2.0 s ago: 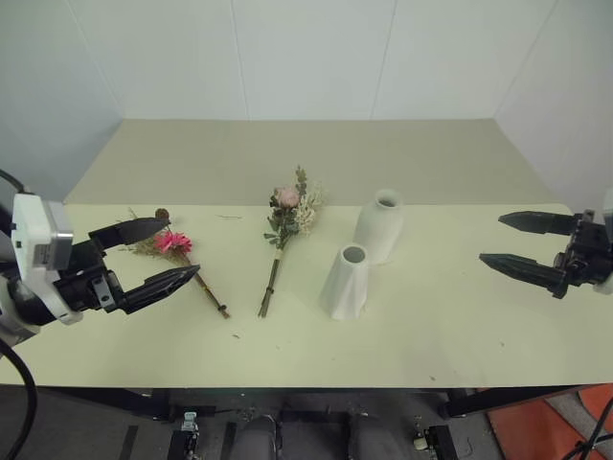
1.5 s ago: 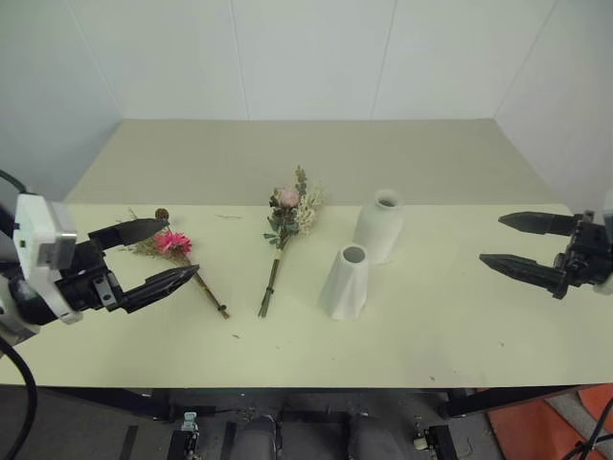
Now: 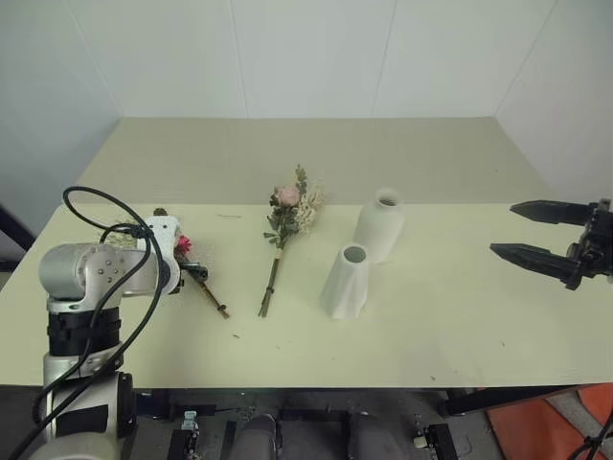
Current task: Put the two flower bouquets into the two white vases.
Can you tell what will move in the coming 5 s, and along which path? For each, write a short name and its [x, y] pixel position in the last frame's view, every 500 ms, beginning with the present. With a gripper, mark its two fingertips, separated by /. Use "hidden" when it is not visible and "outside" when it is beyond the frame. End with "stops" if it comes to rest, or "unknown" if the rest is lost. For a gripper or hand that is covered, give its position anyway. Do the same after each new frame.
bouquet with hot pink daisy: [172, 252] [172, 252] [182, 235] [231, 160] [301, 92] [372, 42] [393, 55] [414, 69] [425, 84] [425, 83] [420, 97]
left gripper: [182, 255]/[200, 280] [193, 266]/[200, 275] [185, 264]/[189, 269] [237, 194]/[241, 200] [309, 128]/[314, 134] [380, 80]/[386, 83] [395, 101]/[401, 105] [410, 123]/[415, 126] [417, 143]/[421, 146] [417, 142]/[421, 145] [409, 156]/[414, 160]
right gripper: [510, 209]/[489, 246] [506, 210]/[486, 247] [505, 213]/[485, 249] [511, 212]/[490, 250] [518, 211]/[495, 249] [526, 211]/[500, 251] [531, 214]/[503, 254] [536, 217]/[507, 256] [539, 217]/[507, 254] [536, 214]/[502, 245] [533, 213]/[498, 243]

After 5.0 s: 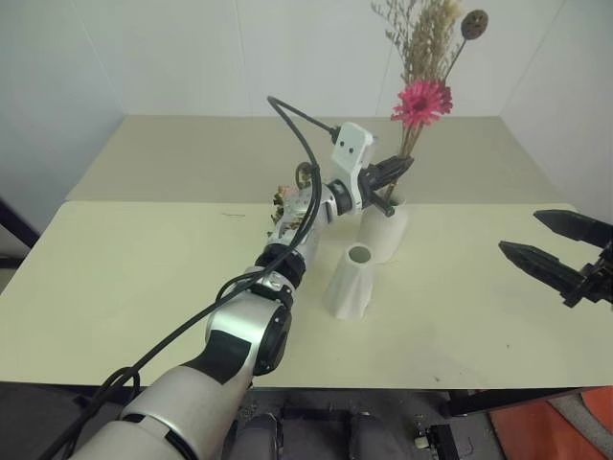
bouquet with hot pink daisy: [420, 97] [416, 120] [421, 138] [423, 148] [423, 155] stops
bouquet with pale pink roses: [288, 227] [288, 227] [288, 227] [288, 227] [288, 227] [288, 227] [288, 227] [288, 227] [306, 167] [334, 92] [374, 77]
left gripper: [409, 156]/[414, 160] [405, 144]/[431, 162] [390, 153]/[420, 184] [377, 162]/[405, 194] [355, 163]/[383, 198] [269, 189]/[293, 218] [268, 220]/[289, 236] [271, 247]/[287, 254] [307, 192]/[314, 196] [351, 123]/[356, 127] [390, 120]/[396, 126]
right gripper: [533, 213]/[498, 243] [530, 211]/[494, 241] [525, 209]/[490, 237] [518, 207]/[486, 235] [513, 205]/[482, 233] [503, 205]/[473, 234] [497, 209]/[469, 240] [494, 211]/[468, 243] [493, 215]/[470, 248] [493, 218]/[473, 253] [498, 229]/[488, 271]

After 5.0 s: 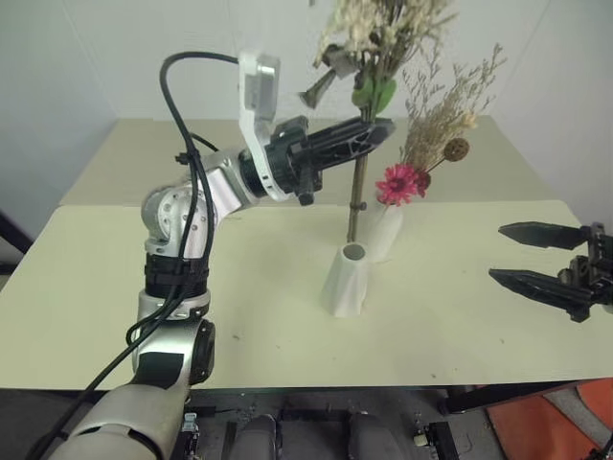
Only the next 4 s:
bouquet with pale pink roses: [374, 77] [402, 88] [409, 101] [405, 118] [401, 133] [391, 158] [374, 175] [361, 176] [354, 176]
left gripper: [390, 120]/[396, 126] [403, 145]/[407, 151] [402, 167]/[406, 173] [394, 178]/[400, 188] [387, 185]/[397, 199] [375, 191]/[395, 215] [310, 219]/[317, 258] [232, 213]/[241, 253] [211, 219]/[219, 264]
right gripper: [498, 229]/[488, 271] [498, 233]/[491, 276] [501, 236]/[493, 277] [502, 235]/[493, 276] [502, 235]/[493, 275] [503, 235]/[492, 274] [503, 228]/[490, 267] [493, 221]/[480, 258] [485, 217]/[471, 250]

